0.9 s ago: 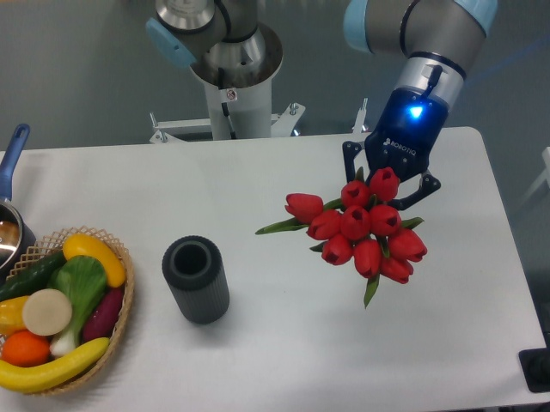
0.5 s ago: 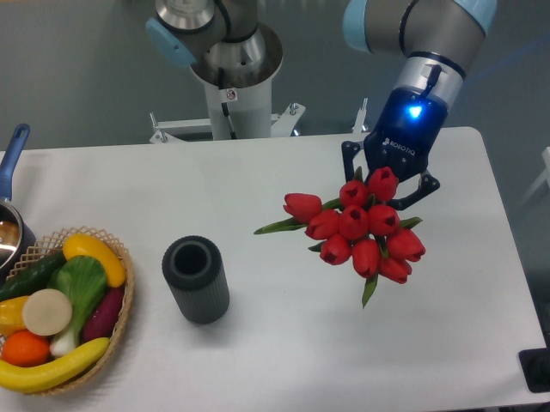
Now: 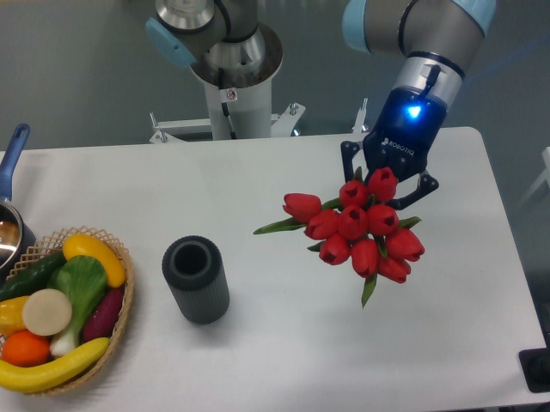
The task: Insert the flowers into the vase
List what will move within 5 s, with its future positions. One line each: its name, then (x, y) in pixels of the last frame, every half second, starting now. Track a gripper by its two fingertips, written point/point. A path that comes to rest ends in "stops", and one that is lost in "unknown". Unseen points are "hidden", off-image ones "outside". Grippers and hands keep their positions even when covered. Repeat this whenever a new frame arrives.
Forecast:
red tulip bouquet: (357, 231) (324, 235) (248, 220) (190, 196) (137, 196) (134, 214) (130, 233) (137, 248) (146, 259) (148, 260) (155, 261)
gripper: (364, 232)/(351, 226) (346, 240)/(333, 233) (272, 239)/(261, 230) (217, 225)/(207, 214) (160, 228)/(152, 216) (150, 241)/(142, 229) (146, 250)/(139, 238) (160, 266)/(152, 253) (163, 270)/(155, 257) (166, 270)/(157, 256) (173, 273)/(162, 255)

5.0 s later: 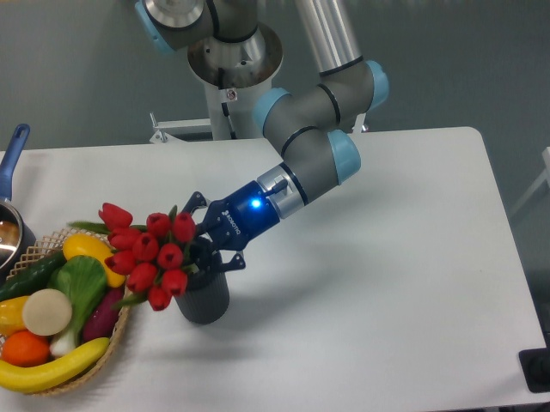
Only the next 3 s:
red tulip bouquet: (155, 261) (175, 261) (191, 254) (196, 252) stops
gripper: (173, 273)/(162, 255) (189, 282)/(165, 244) (209, 285)/(177, 240) (223, 271)/(189, 231) (280, 246)/(240, 216) (387, 199)/(336, 185) (417, 152)/(374, 132)

